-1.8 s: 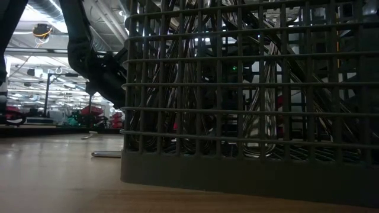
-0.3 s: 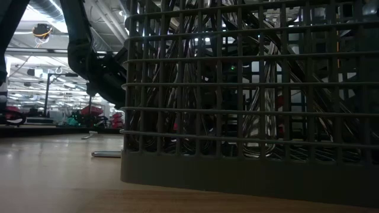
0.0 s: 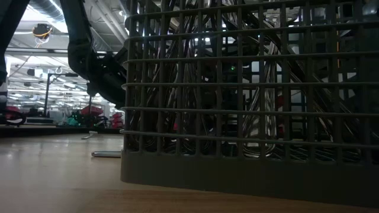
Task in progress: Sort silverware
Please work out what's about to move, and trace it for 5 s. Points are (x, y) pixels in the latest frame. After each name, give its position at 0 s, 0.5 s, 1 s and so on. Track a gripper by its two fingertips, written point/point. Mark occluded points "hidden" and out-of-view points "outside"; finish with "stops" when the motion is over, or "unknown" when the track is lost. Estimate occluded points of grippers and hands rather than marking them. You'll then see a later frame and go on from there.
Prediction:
robot's left gripper: (176, 135)/(175, 136) (184, 124)/(183, 125) (170, 117)/(169, 118) (168, 117)/(167, 118) (174, 110)/(174, 110) (174, 109)/(173, 112) (174, 108)/(171, 114) (170, 112)/(167, 119) (170, 112)/(167, 119) (167, 116)/(165, 120) (167, 117)/(166, 118)
robot's right gripper: (193, 136)/(194, 136) (192, 134)/(192, 135) (192, 131)/(192, 132) (185, 118)/(185, 119) (192, 117)/(192, 118) (189, 113)/(190, 113) (189, 112)/(190, 113) (188, 111)/(189, 112) (184, 107)/(185, 109) stops

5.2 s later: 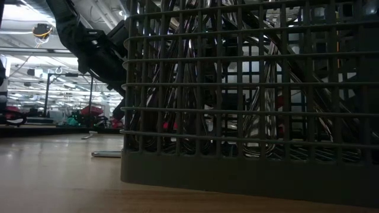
robot's left gripper: (167, 117)/(167, 118) (165, 120)/(164, 120) (168, 103)/(168, 103) (180, 70)/(180, 70) (185, 55)/(185, 55) (188, 38)/(188, 38) (188, 35)/(188, 34) (188, 35)/(188, 34) (188, 35)/(188, 34) (188, 35)/(188, 34) (187, 39)/(188, 36)
robot's right gripper: (182, 106)/(183, 108) (184, 99)/(186, 104) (216, 70)/(216, 73) (240, 53)/(239, 57) (244, 49)/(243, 53) (228, 32)/(227, 37) (227, 6)/(226, 12) outside/(227, 1) outside/(223, 0) outside outside

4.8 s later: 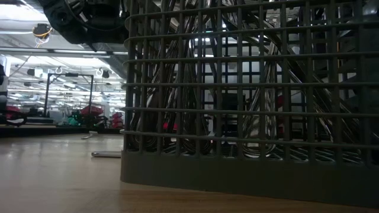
silver fork: hidden hidden hidden hidden (273, 17) (272, 45) (269, 64) (266, 79) (266, 81) stops
robot's left gripper: (188, 36)/(188, 35) (184, 61)/(185, 56) (183, 63)/(184, 58) (183, 63)/(184, 57) (185, 57)/(186, 51) (184, 58)/(186, 51) (184, 60)/(185, 54) (184, 60)/(185, 54) (184, 59)/(185, 53) (178, 75)/(178, 70) (166, 110)/(165, 109)
robot's right gripper: outside outside outside outside outside outside outside outside outside outside (229, 17)/(227, 20)

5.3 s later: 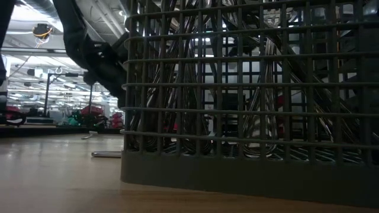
robot's left gripper: (172, 125)/(170, 125) (173, 139)/(171, 139) stops
robot's right gripper: (230, 46)/(228, 49) (229, 70)/(228, 73) (228, 74)/(227, 76) (233, 101)/(233, 102) (231, 124)/(231, 124) (233, 127)/(233, 125) (233, 128)/(233, 125) (235, 137)/(232, 131) (232, 136)/(230, 132) (232, 134)/(232, 134) (230, 134)/(229, 132)

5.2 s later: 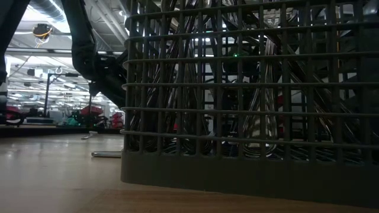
robot's left gripper: (169, 141)/(169, 141) (169, 141)/(169, 141) (169, 141)/(169, 141) (169, 141)/(169, 141) (170, 140)/(170, 140) (171, 139)/(171, 139) (177, 131)/(177, 131) (177, 130)/(178, 131) (169, 141)/(169, 141) (167, 144)/(167, 143) (166, 144)/(167, 143)
robot's right gripper: (230, 135)/(229, 131) (231, 142)/(230, 139) (227, 130)/(227, 127) (226, 132)/(226, 130) (226, 137)/(225, 134) (228, 137)/(227, 137) (226, 137)/(224, 136) (218, 134)/(217, 134) (210, 124)/(209, 124) (211, 121)/(210, 121) (209, 122)/(207, 120)

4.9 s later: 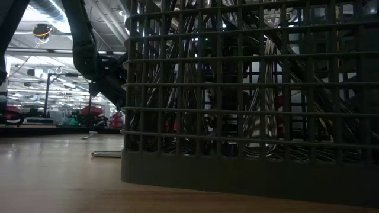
robot's left gripper: (166, 144)/(167, 143) (166, 144)/(167, 143) (166, 145)/(167, 144) (165, 145)/(167, 144) (165, 145)/(166, 144) (165, 145)/(166, 144) (165, 145)/(166, 144) (165, 145)/(166, 144) (171, 136)/(172, 135) (174, 112)/(174, 111) (181, 90)/(181, 90)
robot's right gripper: (210, 122)/(208, 120) (208, 122)/(207, 119) (209, 122)/(208, 119) (212, 124)/(209, 121) (209, 133)/(206, 129) (208, 138)/(206, 133) (207, 136)/(205, 130) (205, 135)/(204, 134) (207, 134)/(206, 134) (219, 115)/(218, 115) (233, 82)/(233, 82)

